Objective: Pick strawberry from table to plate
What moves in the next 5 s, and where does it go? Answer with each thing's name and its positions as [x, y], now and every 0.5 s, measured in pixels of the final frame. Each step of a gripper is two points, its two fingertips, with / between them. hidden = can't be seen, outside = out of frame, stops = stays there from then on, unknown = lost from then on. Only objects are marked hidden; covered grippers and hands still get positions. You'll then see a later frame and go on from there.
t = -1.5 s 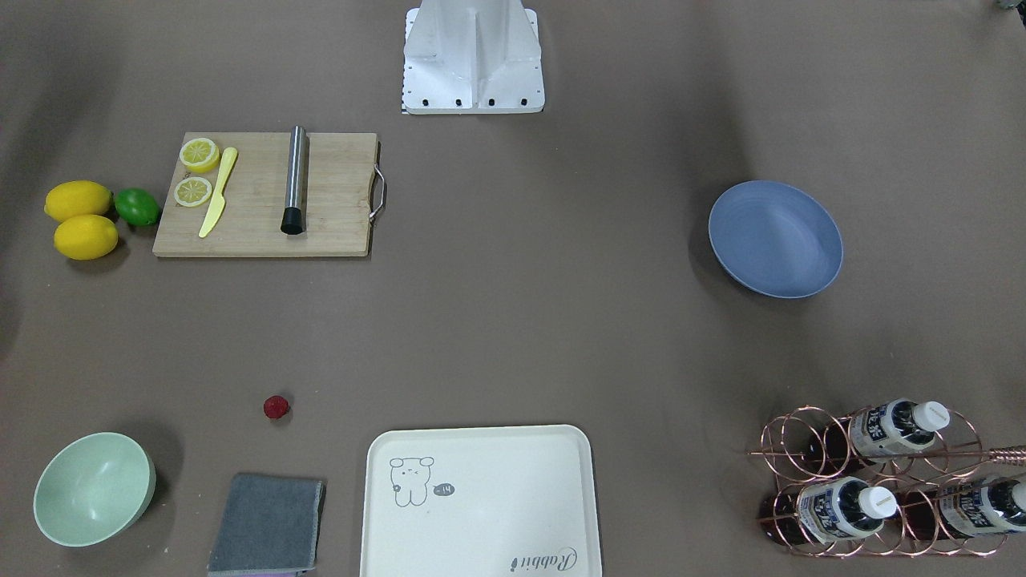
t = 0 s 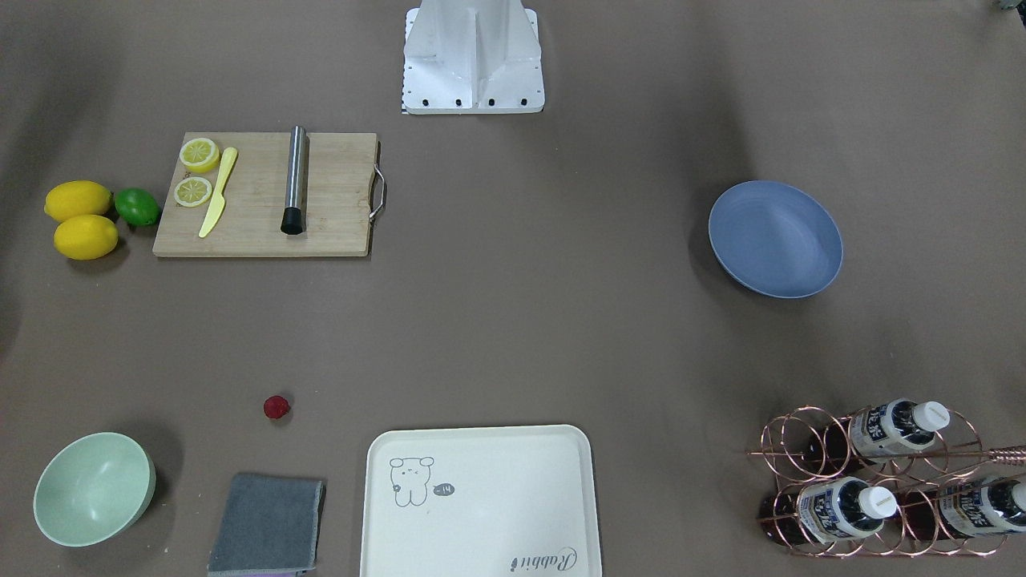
robot's left gripper: outside outside outside outside outside outside outside/[1007, 178] [957, 232]/[907, 225] [885, 245]/[838, 243] [857, 250]/[815, 249] [844, 252]/[816, 252]
robot's right gripper: outside outside outside outside outside outside outside outside outside [10, 245]/outside [11, 243]/outside

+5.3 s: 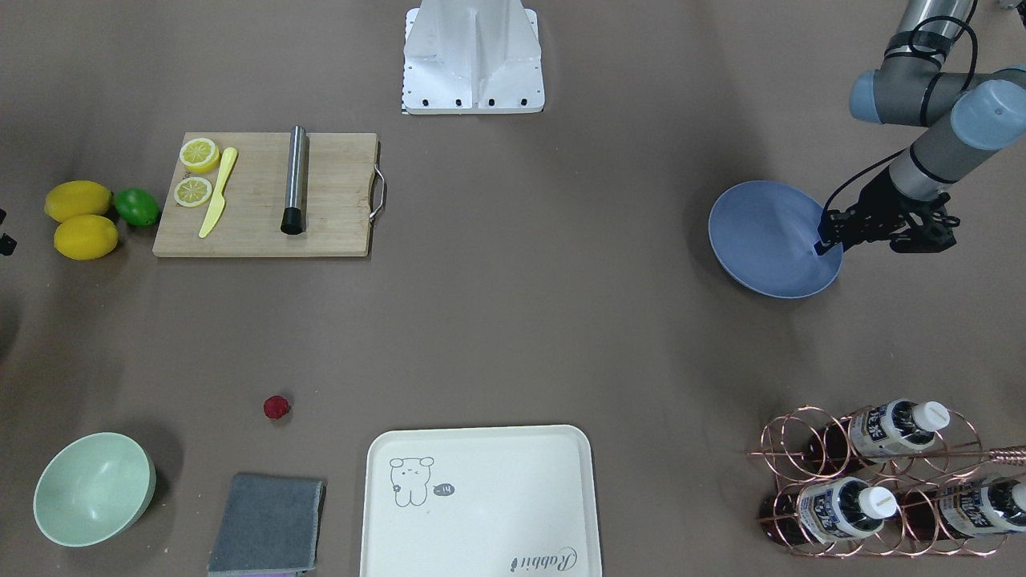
blue plate: [776, 239] [716, 245] [603, 238] [487, 229] [477, 229] [467, 229] [457, 229] stops
red strawberry: [276, 407] [276, 407] [276, 407] [276, 407] [276, 407] [276, 407] [276, 407] [299, 395] hidden hidden hidden
robot's left gripper: [823, 250]/[817, 250] [781, 235]/[778, 235] [656, 223]/[653, 223] [554, 211]/[551, 211] [528, 209]/[525, 209] [522, 213]/[519, 213] [528, 210]/[508, 212] [557, 210]/[511, 215] [613, 226]/[568, 233] [745, 258]/[693, 259] [829, 266]/[774, 263]
robot's right gripper: [11, 243]/outside [31, 262]/outside [124, 313]/[58, 318] [196, 358]/[132, 360] [258, 379]/[194, 380] [288, 397]/[226, 398] [292, 410]/[240, 413] [292, 406]/[275, 407] [375, 352]/[357, 353] [464, 266]/[449, 266] [473, 241]/[459, 241]

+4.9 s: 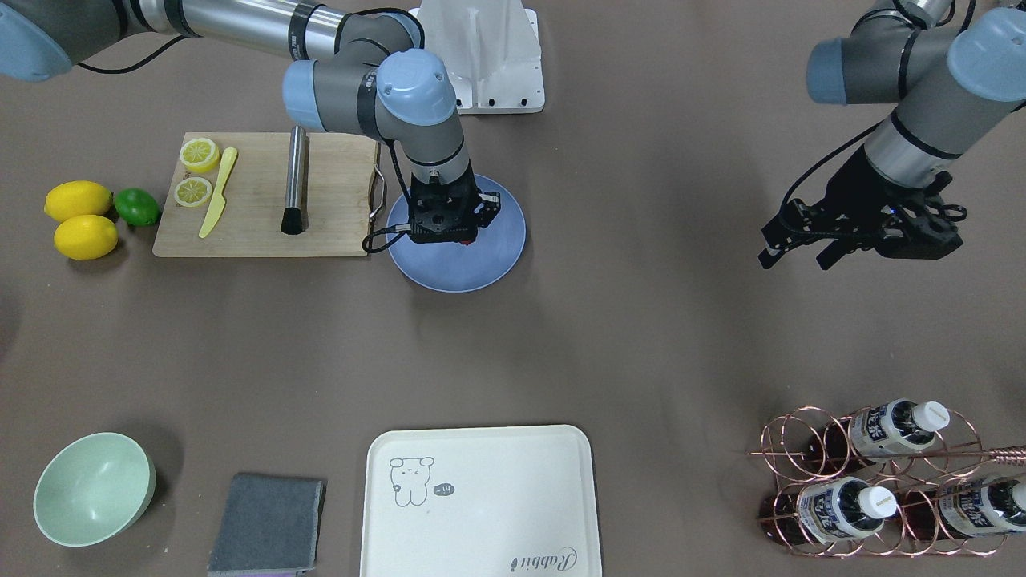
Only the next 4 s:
robot's left gripper: [821, 266]/[767, 264] [836, 265]/[781, 263] [962, 269]/[895, 263] outside outside outside stops
robot's right gripper: [474, 242]/[460, 243] [478, 234]/[438, 235] [329, 248]/[261, 252] [6, 262]/outside outside outside outside outside outside

